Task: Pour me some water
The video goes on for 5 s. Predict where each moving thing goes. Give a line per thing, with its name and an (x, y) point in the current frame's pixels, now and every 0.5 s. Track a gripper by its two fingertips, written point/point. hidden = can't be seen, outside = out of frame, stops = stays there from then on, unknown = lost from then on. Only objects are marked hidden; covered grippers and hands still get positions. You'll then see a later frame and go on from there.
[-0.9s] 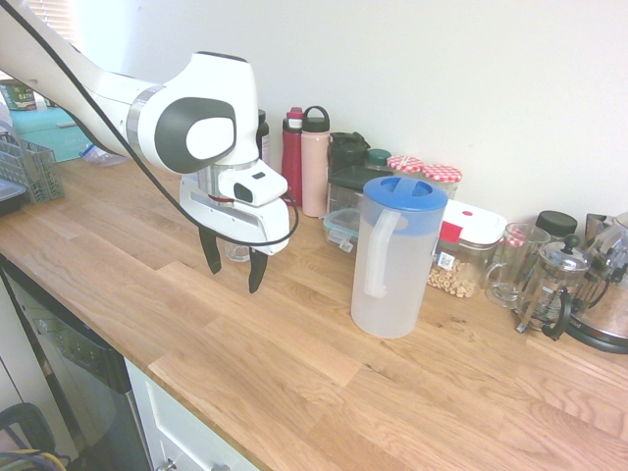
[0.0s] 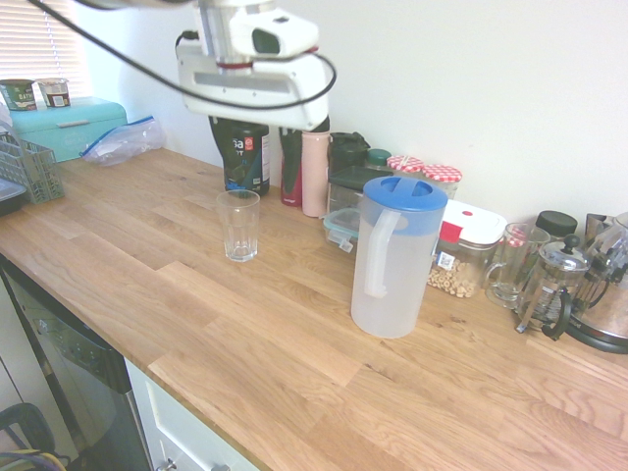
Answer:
translucent pitcher with blue lid: (396, 256) (396, 256) (396, 256) (396, 256) (396, 256) (396, 256) (394, 251) (383, 229) (326, 197) (282, 198) (266, 204)
gripper: (284, 193)/(239, 181) (356, 191)/(301, 180) (404, 229)/(349, 213) (412, 250)/(361, 233) (407, 250)/(361, 234) (394, 247)/(370, 238) (385, 243)/(377, 240) (376, 223)/(370, 221) (327, 172)/(321, 171) (279, 166)/(273, 167) (272, 154)/(266, 155)

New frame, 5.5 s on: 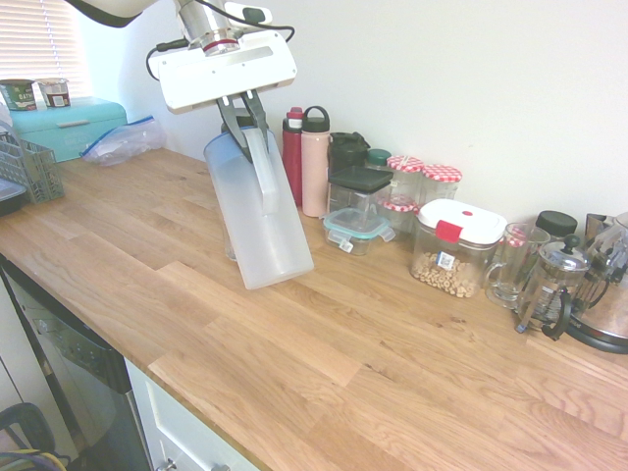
translucent pitcher with blue lid: (258, 207) (256, 217) (260, 219) (266, 218) (271, 216) (269, 214) (272, 211) (312, 225) (346, 236) (360, 225) (364, 233)
gripper: (262, 152)/(257, 154) (259, 157)/(254, 159) (261, 158)/(256, 160) (266, 154)/(261, 156) (269, 155)/(264, 158) (273, 154)/(268, 157) (270, 154)/(265, 157) (324, 171)/(318, 173) (350, 221)/(344, 221) (370, 211)/(364, 210) (361, 231)/(356, 229)

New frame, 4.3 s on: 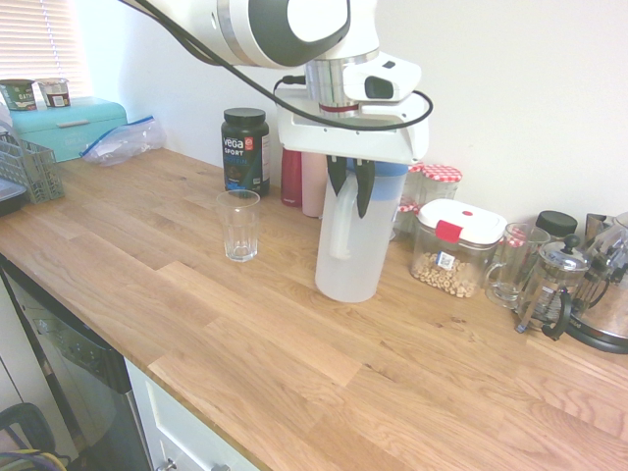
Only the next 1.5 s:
translucent pitcher with blue lid: (359, 222) (362, 230) (366, 239) (368, 244)
gripper: (360, 210)/(354, 209) (364, 230)/(359, 228) (356, 236)/(350, 235) (359, 241)/(341, 236)

